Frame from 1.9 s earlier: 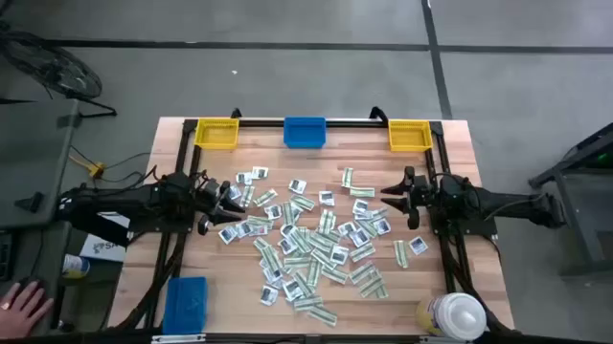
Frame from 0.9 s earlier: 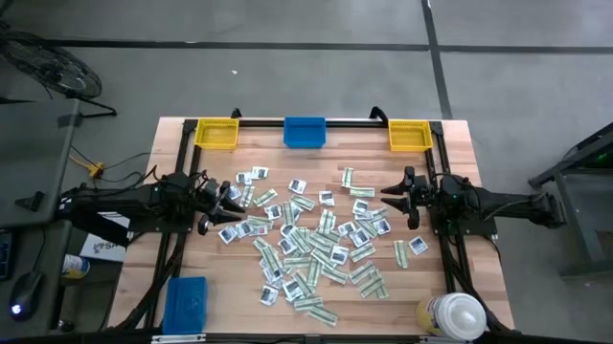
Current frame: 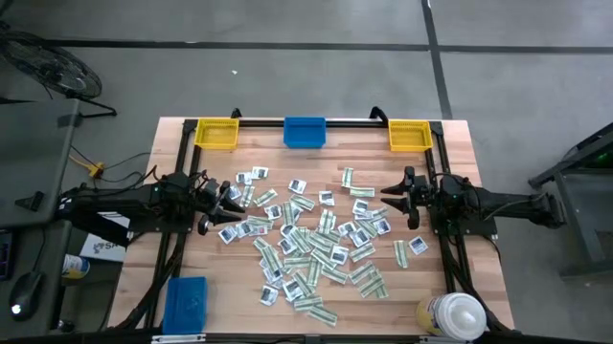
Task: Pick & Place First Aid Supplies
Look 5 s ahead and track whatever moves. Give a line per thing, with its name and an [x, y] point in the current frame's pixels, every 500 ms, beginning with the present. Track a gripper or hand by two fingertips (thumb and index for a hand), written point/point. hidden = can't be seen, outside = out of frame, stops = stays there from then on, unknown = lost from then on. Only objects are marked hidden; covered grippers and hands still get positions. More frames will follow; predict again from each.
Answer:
robot's left gripper: [245, 214]/[242, 221] [245, 214]/[242, 221] [247, 200]/[246, 206] [244, 186]/[245, 192] [244, 188]/[246, 192] [231, 196]/[236, 198] [226, 193]/[231, 196] [224, 188]/[236, 193] [223, 186]/[234, 190] [224, 193]/[233, 196] [224, 195]/[231, 197]

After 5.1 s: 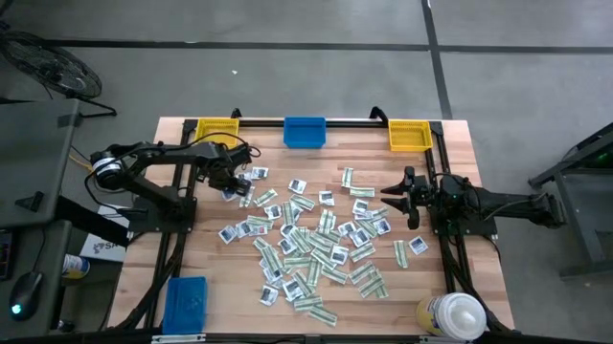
white square wipe packet: [230, 193] [225, 199] [223, 207] [219, 222] [198, 247] [189, 272] [182, 289] hidden hidden [196, 294] [196, 294]
robot's left gripper: [225, 195]/[230, 197] [224, 196]/[225, 196] [227, 200]/[227, 200] [218, 220]/[218, 220] [199, 246]/[199, 246] [193, 266]/[193, 266] [189, 285]/[189, 285] [190, 290]/[190, 290] [193, 285]/[192, 292] [223, 251]/[226, 256] [225, 232]/[230, 237]

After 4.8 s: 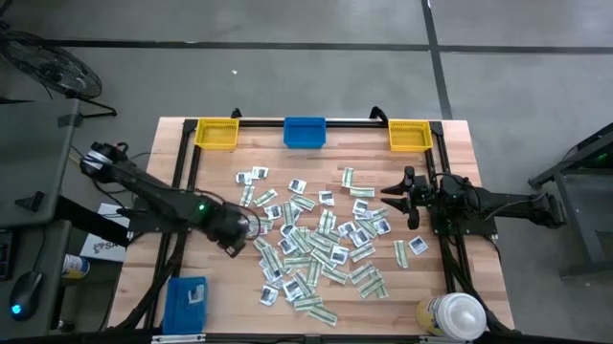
white square wipe packet: hidden [228, 234] hidden hidden hidden [224, 236] [211, 254] [195, 276] hidden hidden [188, 306]
robot's left gripper: [224, 236]/[229, 240] [219, 228]/[229, 235] [216, 234]/[226, 238] [217, 235]/[224, 237] [217, 235]/[218, 235] [218, 233]/[218, 233] [210, 245]/[210, 245] [191, 267]/[191, 267] [181, 292]/[181, 292] [182, 301]/[182, 301] [177, 299]/[179, 307]

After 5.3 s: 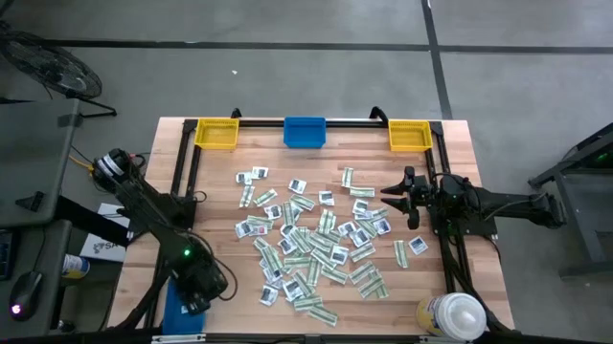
white square wipe packet: [244, 178] [244, 178] [244, 178] hidden hidden hidden hidden hidden hidden hidden [224, 139]
robot's left gripper: [182, 294]/[186, 304] [218, 271]/[224, 277] [251, 232]/[259, 235] [256, 194]/[264, 196] [248, 180]/[254, 185] [239, 178]/[243, 186] [238, 180]/[240, 186] [236, 181]/[236, 181] [230, 154]/[230, 154] [221, 142]/[221, 142] [222, 138]/[225, 139]

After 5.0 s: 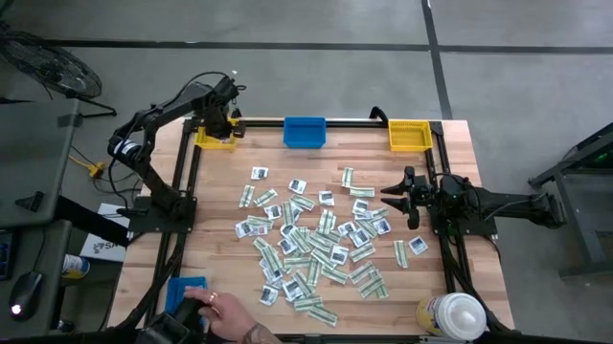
white square wipe packet: [260, 173] [260, 173] [260, 173] [260, 173] [260, 173] [260, 173] [259, 173] [259, 172] [252, 158] [240, 141] [227, 134]
human hand: [200, 311]/[185, 293] [215, 324]/[199, 305] [238, 341]/[239, 333] [262, 342]/[259, 338] outside outside outside outside [275, 342]/[272, 332] [252, 329]/[245, 305] [226, 304]/[214, 283]
robot's left gripper: [222, 138]/[225, 139] [233, 140]/[237, 142] [255, 157]/[257, 160] [260, 169]/[264, 175] [262, 168]/[265, 175] [261, 171]/[263, 178] [262, 172]/[264, 179] [261, 174]/[262, 174] [257, 158]/[257, 158] [241, 137]/[241, 137] [230, 130]/[230, 130]

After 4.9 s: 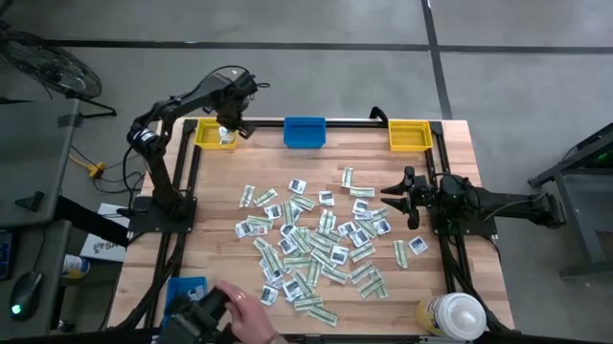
human hand: [227, 305]/[216, 284] [221, 299]/[208, 279] [235, 316]/[225, 293] outside outside outside outside outside outside outside outside
robot's left gripper: [230, 129]/[230, 129] [226, 128]/[229, 129] [229, 133]/[232, 136] [242, 165]/[244, 169] [233, 193]/[235, 196] [240, 197]/[241, 201] [244, 202]/[244, 206] [245, 202]/[245, 206] [244, 203]/[244, 204] [260, 183]/[260, 183] [276, 159]/[276, 159]

